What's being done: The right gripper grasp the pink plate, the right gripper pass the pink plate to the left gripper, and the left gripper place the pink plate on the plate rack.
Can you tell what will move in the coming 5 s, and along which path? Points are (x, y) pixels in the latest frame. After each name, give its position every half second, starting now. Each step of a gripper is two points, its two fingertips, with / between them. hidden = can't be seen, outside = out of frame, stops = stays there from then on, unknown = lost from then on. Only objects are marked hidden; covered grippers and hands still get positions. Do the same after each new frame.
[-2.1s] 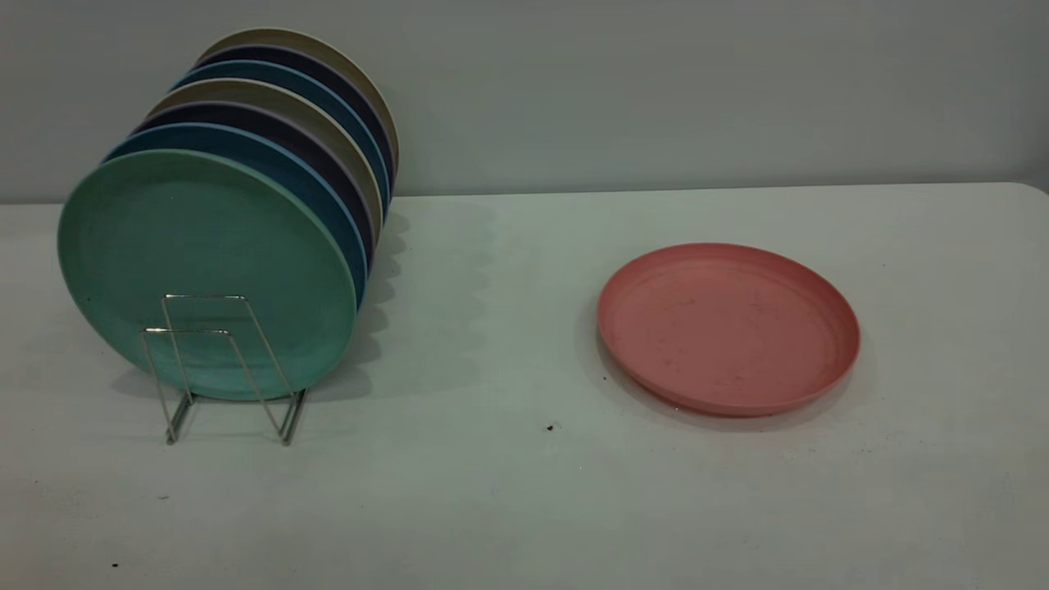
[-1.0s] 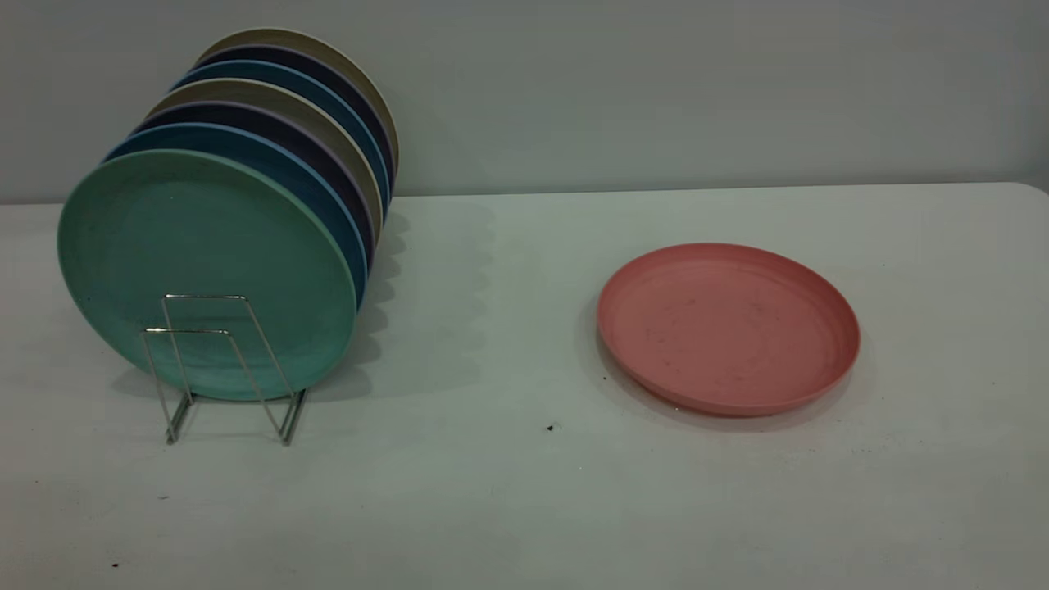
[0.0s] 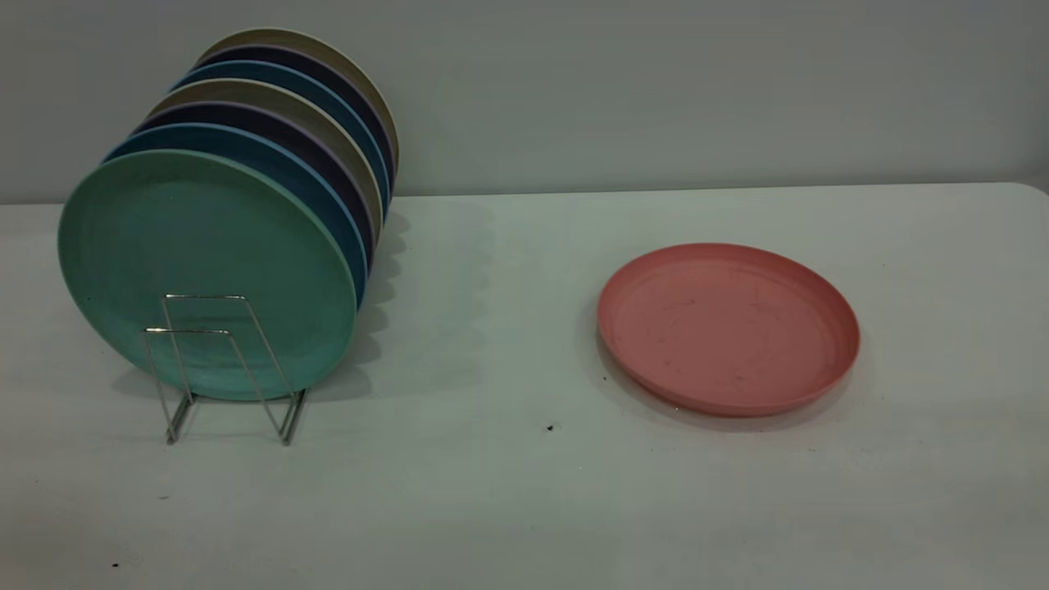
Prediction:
pink plate: (728, 328) (728, 328) (728, 328) (728, 328) (728, 328) (713, 345) (638, 308) (573, 288) (532, 281) (503, 274) (190, 142)
robot's left gripper: outside outside (180, 103)/(242, 90) (356, 197)/(415, 192) (366, 201)/(426, 194) (366, 185)/(428, 176) (392, 192)/(454, 173) (433, 231)/(496, 212) (457, 235)/(472, 231) (445, 210)/(454, 210) outside/(148, 6)
robot's right gripper: outside outside (861, 269)/(935, 292) (832, 292)/(888, 320) (829, 320)/(878, 348) (829, 357)/(833, 360) (742, 327)/(743, 328) (670, 301)/(670, 302) (666, 295)/(667, 296) (683, 127)/(697, 154) outside

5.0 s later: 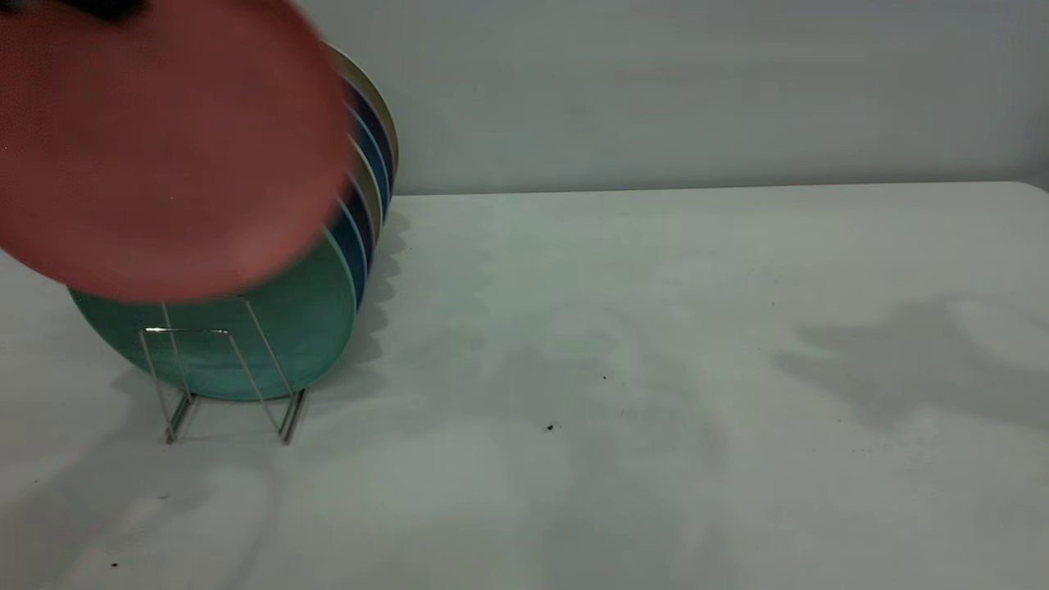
pink plate: (159, 129) (94, 145) (156, 154) (139, 160) (126, 178) (137, 216) (163, 280) (176, 310) stops
robot's left gripper: outside (101, 11)/(97, 24) (170, 39)/(167, 51) (144, 50)/(141, 61) (129, 58)/(126, 69) (144, 116)/(140, 127) (153, 124)/(141, 161) (109, 18)/(105, 73) outside outside outside

